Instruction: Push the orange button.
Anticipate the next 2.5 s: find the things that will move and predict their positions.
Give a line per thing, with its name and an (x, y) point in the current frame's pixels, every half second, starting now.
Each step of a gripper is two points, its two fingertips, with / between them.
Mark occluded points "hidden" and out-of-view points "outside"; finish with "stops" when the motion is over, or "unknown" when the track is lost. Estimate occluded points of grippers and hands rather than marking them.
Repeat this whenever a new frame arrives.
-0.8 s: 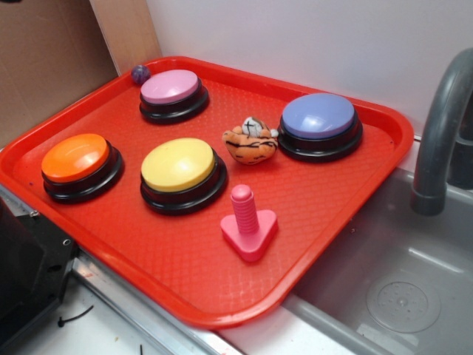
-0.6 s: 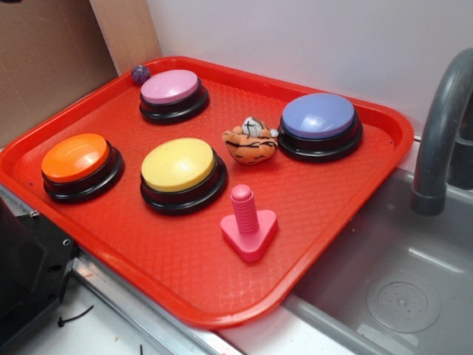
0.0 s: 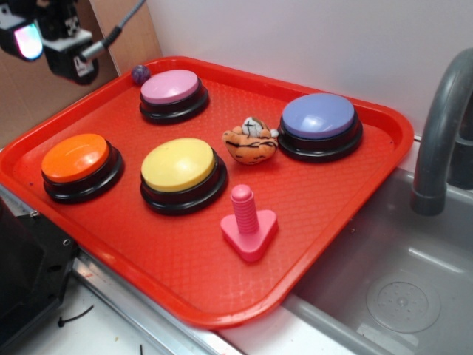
robot's right gripper: (41, 56)/(85, 73) (62, 113)/(93, 137) (87, 137)/(113, 162) (76, 123)/(103, 148) (69, 93)/(98, 118) (57, 72)/(87, 96)

